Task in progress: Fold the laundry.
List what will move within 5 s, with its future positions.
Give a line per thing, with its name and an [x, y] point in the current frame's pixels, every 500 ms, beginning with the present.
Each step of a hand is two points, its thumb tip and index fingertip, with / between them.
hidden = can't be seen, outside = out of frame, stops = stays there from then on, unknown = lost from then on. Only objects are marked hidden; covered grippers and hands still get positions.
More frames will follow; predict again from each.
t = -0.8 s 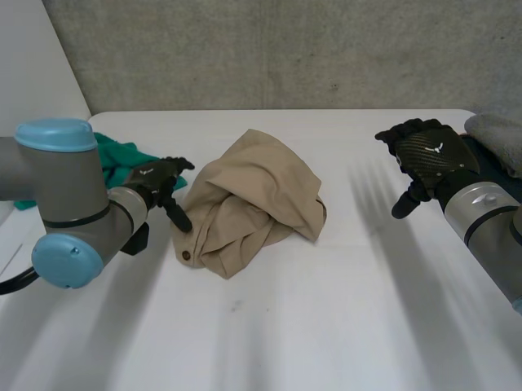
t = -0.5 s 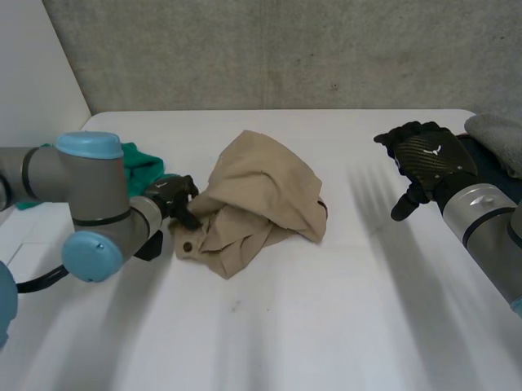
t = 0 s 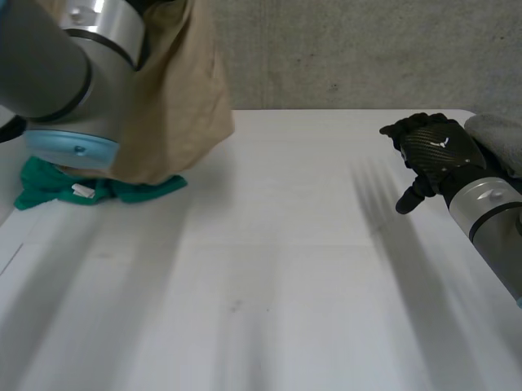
khaki shorts: [151, 90] [269, 248] [269, 248] [254, 202] [238, 167] [235, 219] [254, 177] [278, 110] [293, 86] [276, 200] [276, 199]
left black-gloved robot hand: outside [325, 266]/[357, 203] [230, 314]/[260, 233] [189, 207]/[208, 147] [167, 102]/[175, 67] [171, 158]/[176, 135] [164, 123]/[170, 104] [156, 65]/[162, 49] [157, 65]/[163, 42] [182, 251]/[191, 201] [171, 269]/[186, 230]
right black-gloved robot hand: [401, 209]/[382, 131] [427, 191]/[415, 112] [382, 250]/[329, 192] [390, 189]/[350, 154] [395, 143]/[376, 120] [334, 276]/[316, 218] [354, 219]/[340, 167] [394, 115]/[386, 80] [417, 76]/[409, 50] [383, 260]/[359, 215] [399, 270]/[367, 224]

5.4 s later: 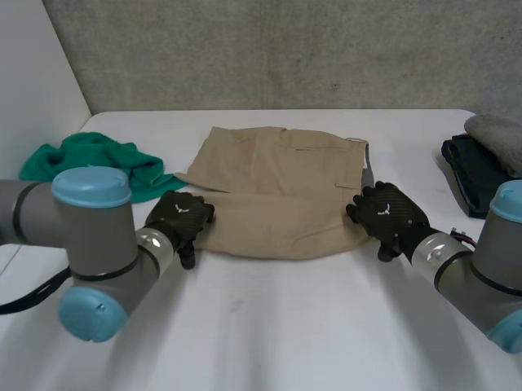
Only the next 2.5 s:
khaki shorts: [277, 195] [264, 223] [251, 251] [251, 239] [255, 242] [298, 293]
left black-gloved robot hand: [188, 266]/[211, 219] [172, 318]/[203, 272] [157, 370]/[194, 325] [155, 264]/[175, 232] [159, 267]/[170, 252] [179, 389]/[198, 376]
right black-gloved robot hand: [383, 257]/[351, 214] [422, 294]/[397, 261] [460, 331]/[443, 307] [403, 295]/[373, 250] [381, 296]/[362, 268] [454, 354]/[426, 332]

